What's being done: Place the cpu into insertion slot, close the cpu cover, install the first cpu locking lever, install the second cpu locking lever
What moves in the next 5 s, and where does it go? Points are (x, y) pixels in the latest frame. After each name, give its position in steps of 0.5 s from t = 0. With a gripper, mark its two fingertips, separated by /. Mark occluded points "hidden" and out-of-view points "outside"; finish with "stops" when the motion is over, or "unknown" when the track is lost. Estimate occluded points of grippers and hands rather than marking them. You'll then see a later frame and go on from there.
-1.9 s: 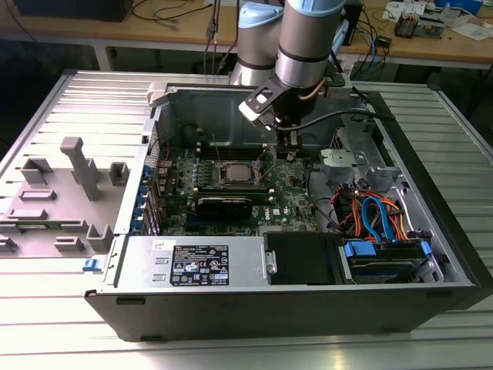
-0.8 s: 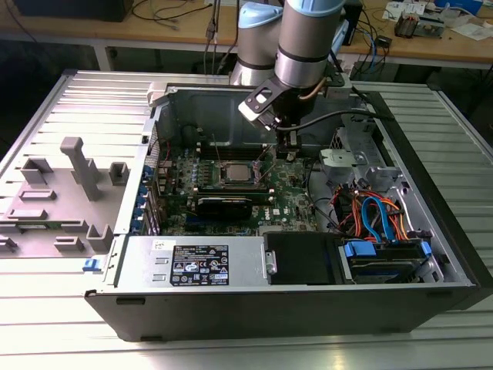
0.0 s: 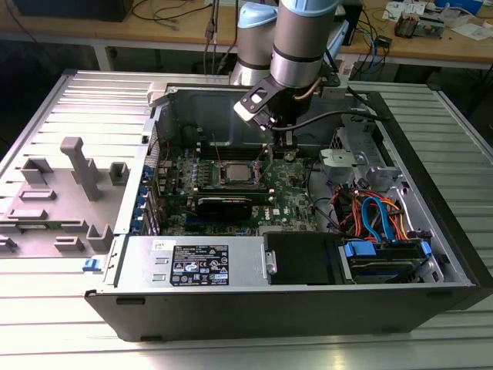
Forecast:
gripper: (277, 157)/(277, 157) (276, 157)/(276, 157) (275, 157)/(275, 157) (275, 157)/(274, 157) (271, 158)/(271, 157) (269, 158)/(269, 157) stops

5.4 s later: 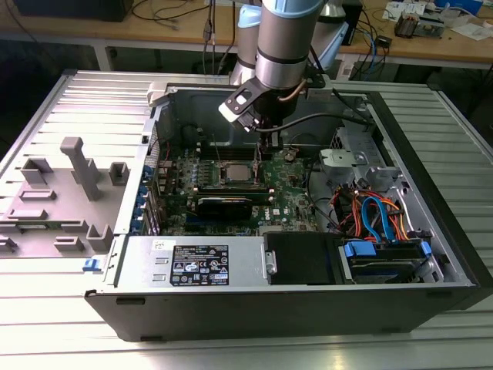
metal CPU socket cover: (256, 159) (245, 167) (239, 171) stops
gripper: (265, 158)/(265, 158) (264, 158)/(264, 158) (263, 158)/(263, 158) (263, 158)/(263, 158) (261, 158)/(261, 158) (260, 159)/(260, 158) (258, 159)/(258, 159) (256, 159)/(256, 159) stops

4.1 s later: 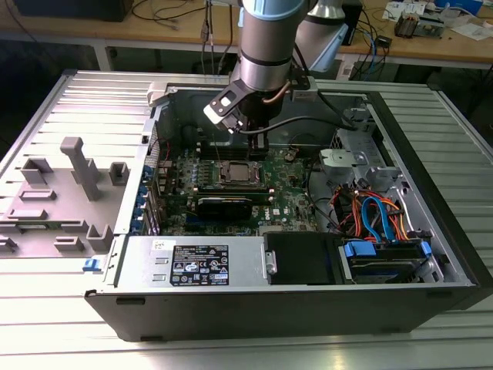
gripper: (253, 160)/(253, 159) (253, 160)/(253, 159) (253, 160)/(253, 159) (251, 160)/(251, 159) (244, 159)/(244, 159) (242, 159)/(242, 159) (240, 159)/(240, 159) (238, 159)/(238, 159) stops

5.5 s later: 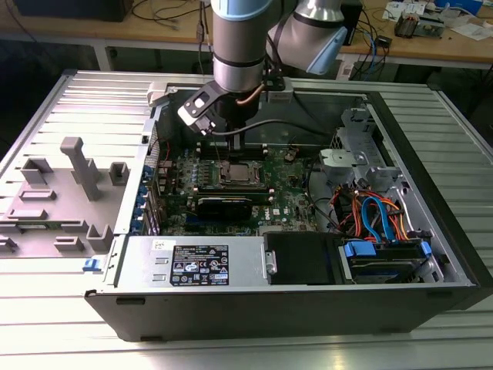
gripper: (233, 161)/(233, 161) (232, 163)/(232, 163) (231, 166)/(231, 165) (230, 168)/(229, 167) (229, 170)/(229, 170) (229, 171)/(229, 171) (229, 171)/(229, 170) (231, 171)/(231, 170) (237, 171)/(237, 171) (242, 172)/(242, 171) (242, 172)/(242, 171)

